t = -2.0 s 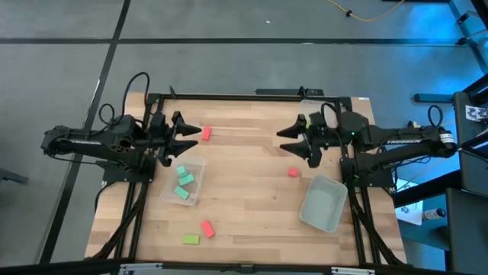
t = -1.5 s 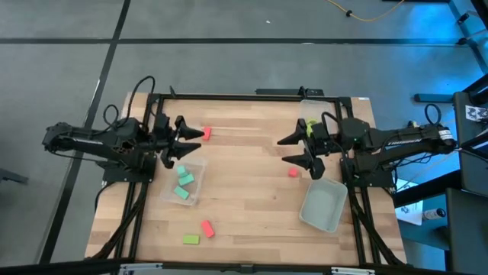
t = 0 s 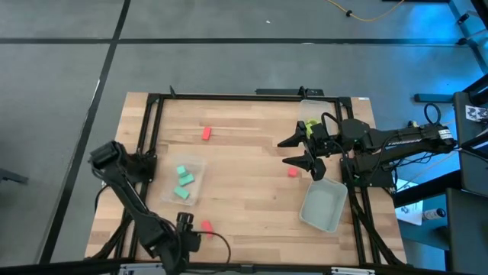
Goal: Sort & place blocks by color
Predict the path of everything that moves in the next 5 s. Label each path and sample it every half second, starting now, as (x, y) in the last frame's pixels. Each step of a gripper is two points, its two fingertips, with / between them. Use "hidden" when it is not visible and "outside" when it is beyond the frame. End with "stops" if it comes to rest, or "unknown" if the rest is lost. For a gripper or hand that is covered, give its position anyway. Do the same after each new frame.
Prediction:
lime green rectangular block: hidden hidden hidden hidden hidden (203, 197) (225, 174) (247, 151) (251, 144) (250, 143) (262, 136)
robot's left gripper: (192, 237)/(189, 251) (191, 233)/(189, 247) (190, 233)/(188, 246) (190, 232)/(188, 245) (186, 233)/(185, 239) (199, 171)/(199, 178) (236, 140)/(236, 146) (245, 144)/(245, 149) (248, 141)/(248, 147) (248, 140)/(249, 146) (239, 130)/(241, 143)
robot's right gripper: (283, 161)/(278, 146) (283, 161)/(278, 146) (283, 161)/(278, 146) (283, 161)/(278, 146) (283, 160)/(278, 146) (279, 148)/(277, 138) (255, 144)/(259, 143) (250, 144)/(256, 144) (247, 140)/(253, 141) (249, 141)/(250, 141) (262, 134)/(263, 133)

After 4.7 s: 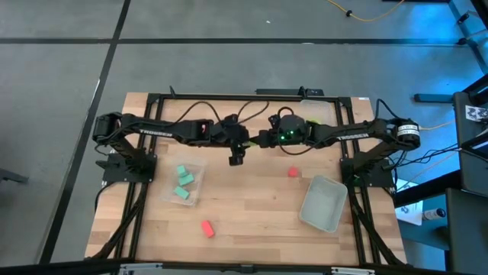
lime green rectangular block: (249, 143) (271, 132) (289, 123) (290, 121) (293, 121) (308, 114) hidden hidden hidden hidden hidden
robot's left gripper: (249, 136)/(250, 145) (231, 120)/(235, 133) (203, 118)/(200, 129) (200, 120)/(196, 130) (200, 123)/(195, 134) (200, 124)/(195, 136) (199, 122)/(195, 133) (198, 117)/(196, 128) stops
robot's right gripper: (249, 141)/(251, 141) (279, 130)/(281, 129) (292, 120)/(292, 119) (294, 121)/(294, 119) (293, 118)/(293, 116) (317, 116)/(319, 115) (318, 128)/(320, 128) (311, 127)/(314, 126) (312, 128)/(315, 127) (310, 130)/(316, 129) (305, 111)/(315, 108)

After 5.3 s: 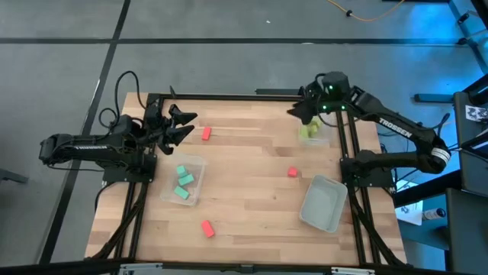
red rectangular block: (206, 133) (206, 133) (206, 133) (206, 133) (206, 133) hidden hidden (206, 133) hidden hidden (220, 134)
robot's left gripper: (197, 115)/(194, 125) (197, 115)/(194, 126) (201, 126)/(196, 137) (203, 128)/(199, 138) (206, 122)/(210, 132) (195, 128)/(205, 133) (200, 129)/(210, 132) (202, 132)/(212, 134) (203, 138)/(213, 140) (203, 140)/(208, 142) (208, 136)/(212, 138)
robot's right gripper: (287, 112)/(293, 106) (277, 127)/(272, 117) (274, 144)/(269, 134) (272, 149)/(268, 137) (282, 152)/(278, 140) (282, 151)/(279, 139) (281, 149)/(279, 137) stops

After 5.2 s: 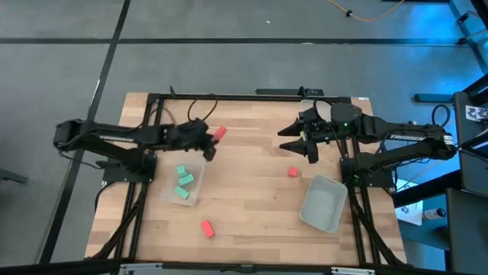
red rectangular block: (220, 134) (236, 154) (249, 162) (249, 159) (249, 160) (262, 159) (275, 157) (283, 154) (286, 159) (303, 180) hidden
robot's left gripper: (214, 136)/(218, 140) (231, 157)/(232, 162) (244, 164)/(245, 170) (245, 162)/(245, 168) (245, 163)/(245, 168) (244, 159)/(245, 169) (218, 141)/(217, 152) (207, 137)/(205, 148) stops
robot's right gripper: (280, 146)/(278, 135) (264, 155)/(260, 141) (253, 172)/(248, 157) (251, 169)/(248, 154) (250, 165)/(249, 158) (254, 163)/(253, 157) (279, 164)/(278, 157) (286, 157)/(285, 150) (286, 158)/(285, 151) (305, 188)/(304, 183) (329, 205)/(332, 200)

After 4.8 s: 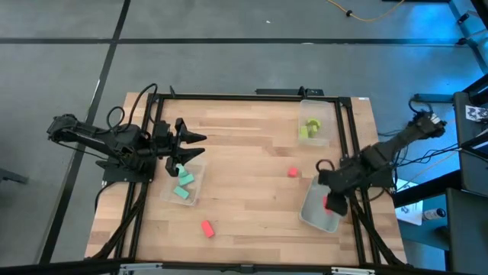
small red cube: (293, 172) (293, 172) (293, 172) (293, 172) (293, 172) (293, 172) (292, 172) (291, 171) (286, 171) (269, 167) (262, 159)
robot's right gripper: (327, 207)/(328, 202) (327, 200)/(330, 196) (326, 199)/(330, 194) (322, 204)/(327, 196) (298, 193)/(304, 186) (294, 185)/(299, 171) (291, 179)/(293, 163) (291, 178)/(293, 165) (290, 180)/(291, 174) (262, 171)/(262, 165) (259, 164)/(260, 158)

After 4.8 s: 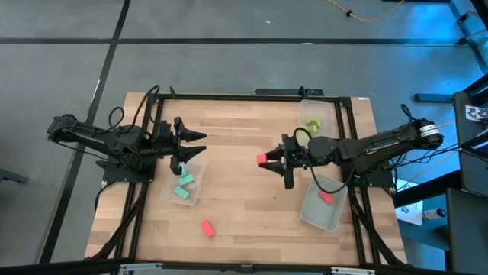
small red cube: (262, 159) (262, 158) (296, 190) hidden hidden hidden (314, 204) stops
robot's left gripper: (206, 136)/(206, 147) (208, 137)/(208, 147) (208, 137)/(208, 147) (208, 136)/(208, 147) (208, 135)/(208, 146) (208, 135)/(208, 145) (207, 134)/(208, 145) (206, 136)/(205, 147) (206, 137)/(205, 148) (210, 145)/(210, 156) (206, 213)/(200, 223)
robot's right gripper: (260, 164)/(260, 158) (260, 164)/(260, 158) (284, 189)/(284, 183) (323, 213)/(325, 207) (315, 204)/(320, 200) (314, 206)/(320, 199) (315, 214)/(321, 201) (282, 179)/(287, 167) (257, 166)/(259, 150) stops

